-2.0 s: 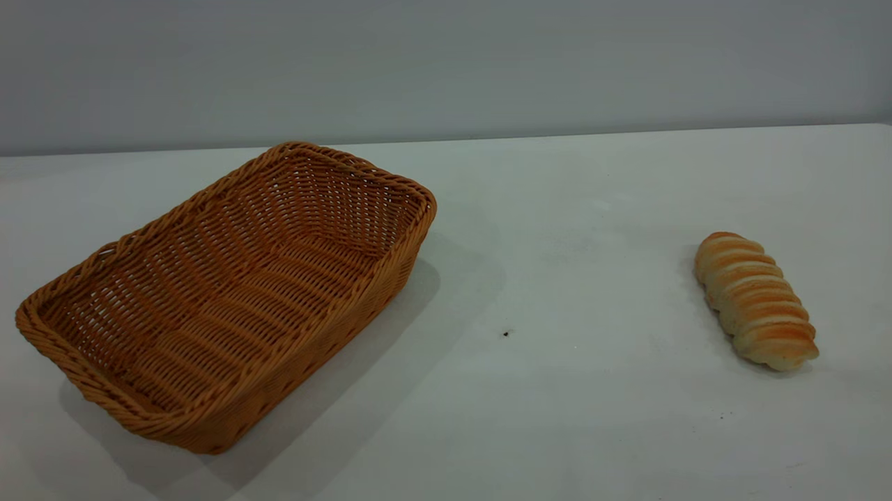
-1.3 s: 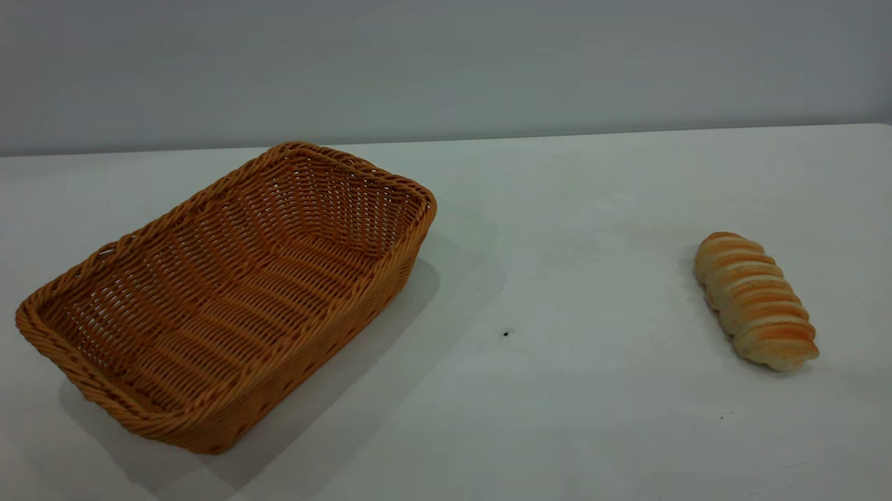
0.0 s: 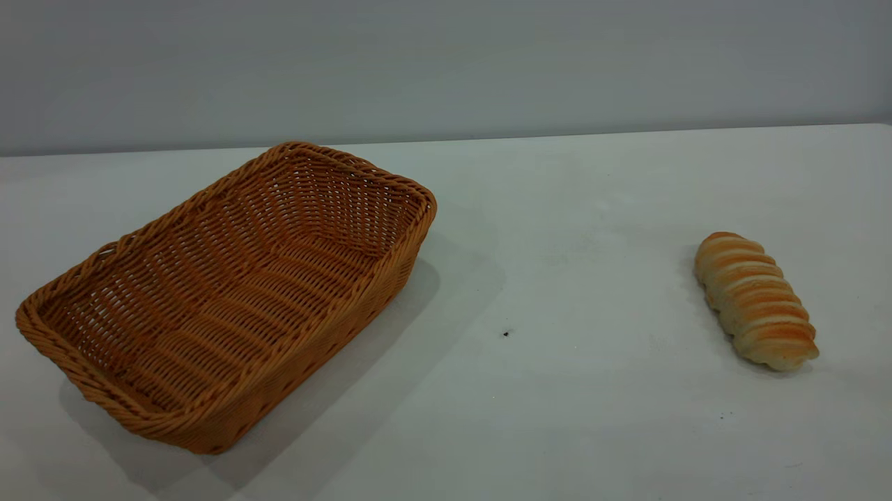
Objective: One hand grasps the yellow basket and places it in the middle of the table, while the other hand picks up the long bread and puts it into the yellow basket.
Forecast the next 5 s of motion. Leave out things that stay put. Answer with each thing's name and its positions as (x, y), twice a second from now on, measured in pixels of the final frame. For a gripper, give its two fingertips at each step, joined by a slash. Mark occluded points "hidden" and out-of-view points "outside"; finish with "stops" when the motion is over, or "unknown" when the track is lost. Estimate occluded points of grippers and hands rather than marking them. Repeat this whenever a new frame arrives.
woven wicker basket: (229, 296) (229, 296) (229, 296) (229, 296) (229, 296) (229, 296) (229, 296) (229, 296) (229, 296) (267, 287) (307, 277)
robot's left gripper: outside outside outside outside outside/(20, 309) outside/(36, 293) (31, 325)/(93, 300) (28, 358)/(92, 335) (43, 379)/(105, 356) (93, 372)/(123, 359) (118, 338)/(136, 330)

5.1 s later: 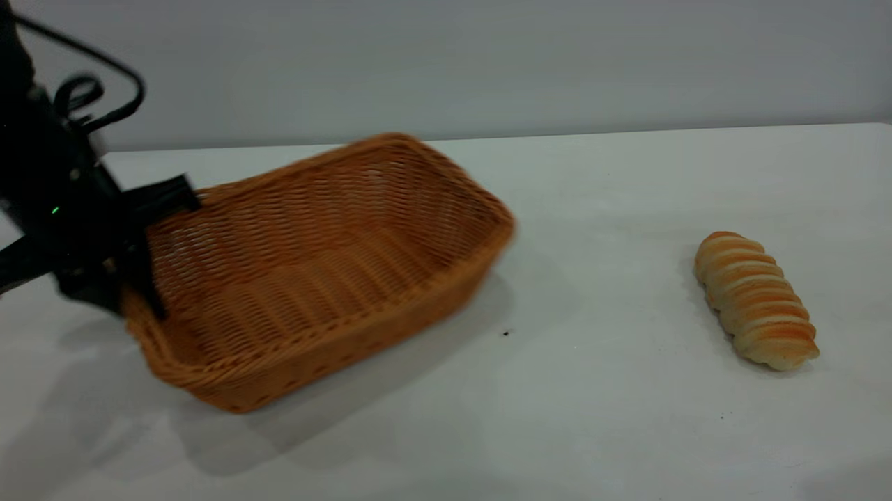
woven wicker basket: (316, 274) (386, 298) (414, 315) stops
robot's left gripper: (147, 318)/(162, 311) (234, 286)/(246, 281) (248, 312)/(260, 308) (224, 317)/(286, 296) (213, 208)/(264, 190) (211, 154)/(260, 131) (215, 156)/(264, 133) stops
robot's right gripper: outside outside outside outside outside (852, 164)/outside (764, 202)/(823, 193) (724, 252)/(776, 242) (717, 287)/(766, 277) (735, 308)/(782, 293) (741, 308)/(788, 292)

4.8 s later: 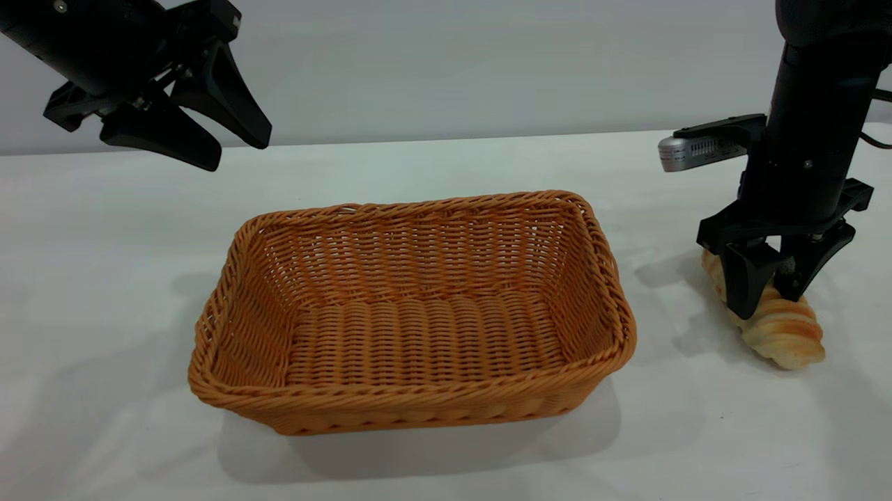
long ridged bread: (762, 302) (761, 303) (755, 302) (755, 303) (758, 295) (761, 236) (668, 153) (538, 231) (505, 308) (505, 323) (505, 323)
robot's left gripper: (217, 160)/(265, 139) (220, 159)/(267, 137) (221, 160)/(269, 137) (221, 161)/(269, 139) (221, 161)/(269, 139) (221, 161)/(269, 139) (221, 160)/(269, 137) (220, 157)/(268, 134) (220, 153)/(267, 131) (195, 62)/(242, 46) outside
robot's right gripper: (741, 308)/(787, 292) (735, 307)/(784, 293) (735, 300)/(796, 278) (738, 318)/(797, 294) (757, 300)/(773, 294) (778, 237)/(785, 234) (654, 151)/(660, 151) (518, 232)/(524, 231) (477, 267)/(519, 255) (496, 246)/(532, 232) (551, 63)/(589, 59)

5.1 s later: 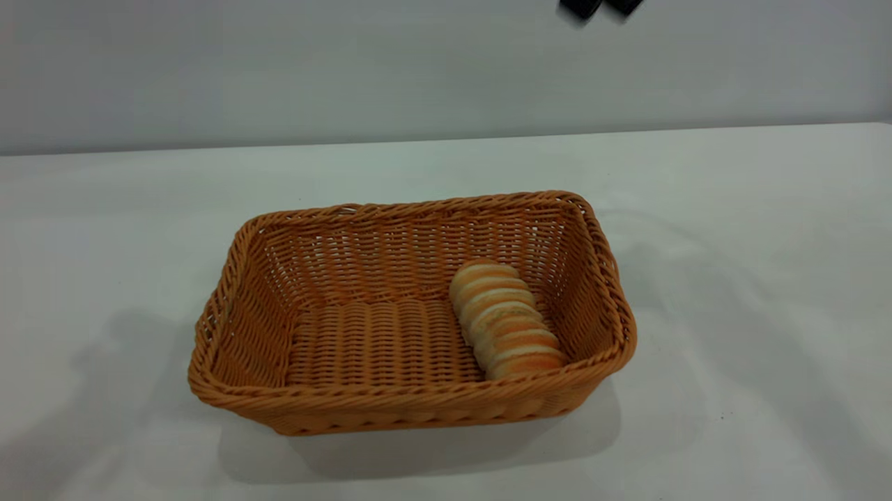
robot's right gripper: (579, 3)/(619, 1) outside outside outside outside outside outside outside outside outside outside

